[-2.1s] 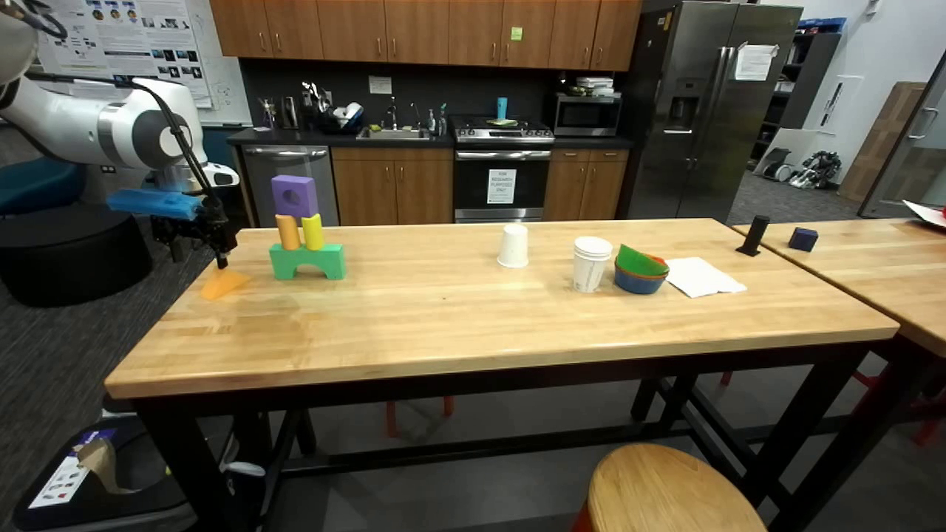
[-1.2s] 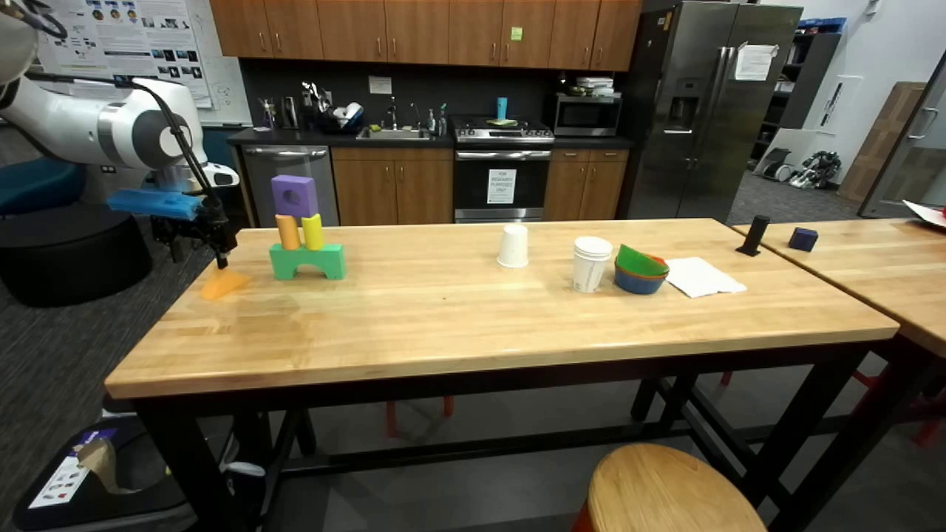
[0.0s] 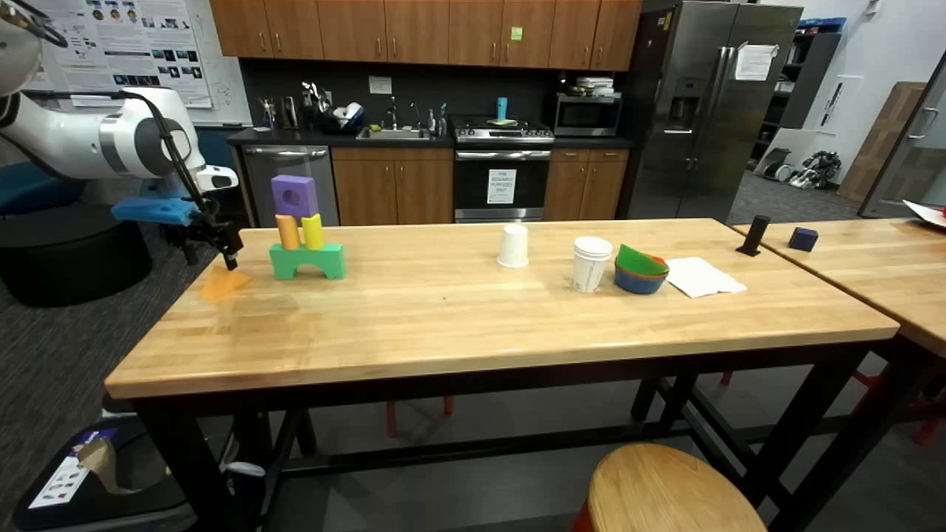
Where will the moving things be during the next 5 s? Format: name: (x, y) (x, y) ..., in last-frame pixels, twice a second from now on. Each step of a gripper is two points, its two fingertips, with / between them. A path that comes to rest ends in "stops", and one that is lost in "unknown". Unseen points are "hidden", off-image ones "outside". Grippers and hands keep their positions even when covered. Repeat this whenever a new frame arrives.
orange triangular block: (223, 282) (223, 282) (221, 282) (214, 281) (209, 260) (204, 218) (191, 192) (189, 172) (189, 170) (189, 167) (191, 161)
robot gripper: (192, 263)/(232, 269) (197, 270)/(233, 274) (209, 273)/(235, 276) (210, 269)/(225, 272) (205, 247)/(221, 250) (198, 206)/(214, 209) (185, 180)/(202, 183) (180, 159)/(200, 162) (180, 157)/(200, 160) (180, 155)/(200, 158) (182, 149)/(201, 152)

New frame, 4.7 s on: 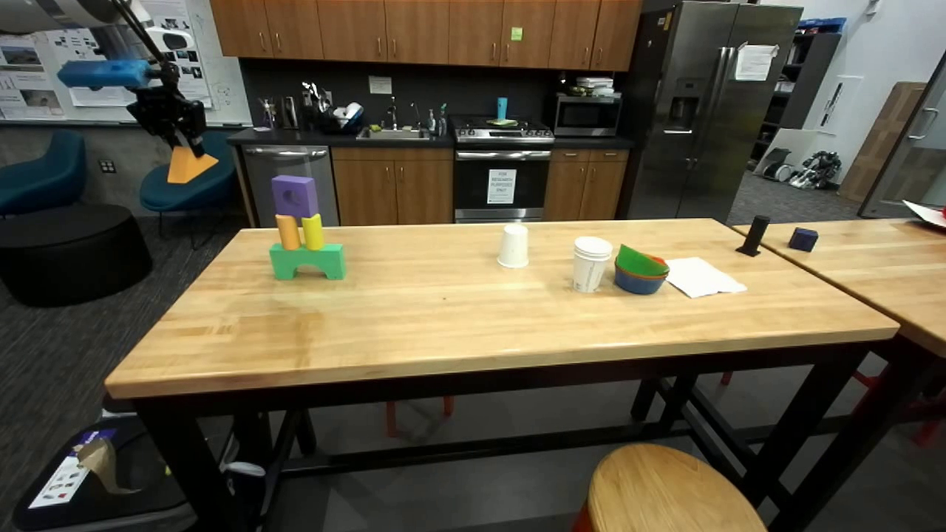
orange triangular block: (189, 166) (197, 152) (224, 132) (247, 133) stops
robot gripper: (180, 154)/(200, 157) (189, 141)/(206, 144) (217, 120)/(231, 123) (241, 121)/(251, 124) (244, 121)/(251, 124) (244, 121)/(251, 124) (244, 121)/(251, 124) (244, 123)/(250, 127) (244, 123)/(245, 129) (247, 122)/(244, 129) (252, 122)/(247, 129)

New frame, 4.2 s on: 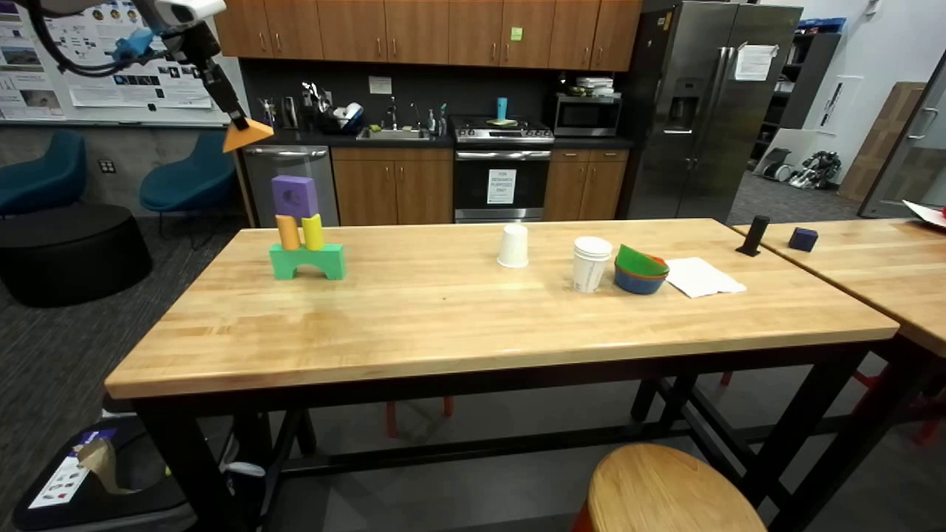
orange triangular block: (245, 134) (250, 134) (254, 133) (262, 132) (277, 134) (278, 133) (285, 133) (297, 133) (309, 133) stops
robot gripper: (244, 123)/(242, 129) (249, 122)/(245, 129) (254, 122)/(248, 129) (262, 120)/(254, 128) (278, 122)/(267, 130) (279, 122)/(267, 130) (286, 121)/(275, 130) (299, 121)/(288, 130) (312, 121)/(301, 130) stops

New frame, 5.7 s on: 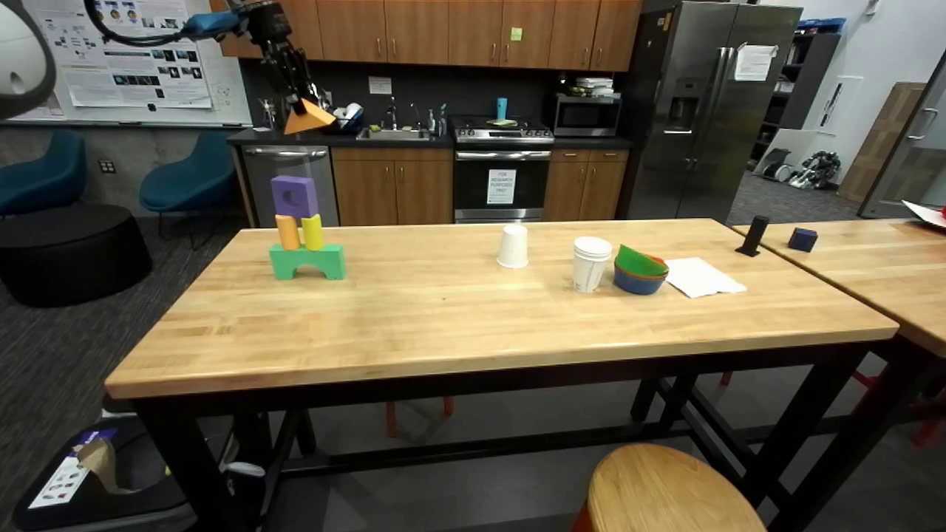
orange triangular block: (307, 118) (311, 118) (313, 117) (315, 114) (314, 98) (318, 84) (316, 83) (318, 92) (322, 102) (327, 110) (328, 112)
robot gripper: (309, 106)/(300, 114) (312, 106)/(303, 114) (315, 105)/(306, 112) (316, 102)/(307, 111) (314, 88)/(306, 95) (318, 72)/(310, 80) (316, 71)/(309, 78) (318, 81)/(310, 88) (322, 92)/(315, 99) (327, 99)/(318, 106) (328, 100)/(319, 108)

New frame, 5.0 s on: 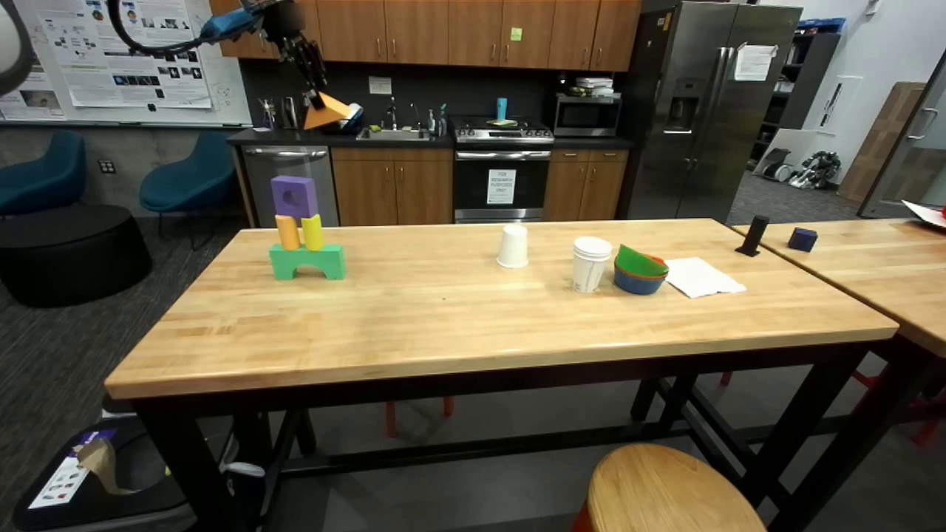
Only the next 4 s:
orange triangular block: (328, 112) (328, 112) (328, 112) (325, 122) (322, 131) (317, 138) (312, 143) (306, 148) (303, 151)
robot gripper: (328, 100)/(319, 108) (328, 100)/(319, 108) (328, 100)/(319, 108) (326, 110)/(317, 118) (323, 119)/(314, 128) (319, 126)/(309, 134) (313, 131)/(303, 139) (308, 136)/(299, 143) (305, 139)/(296, 146)

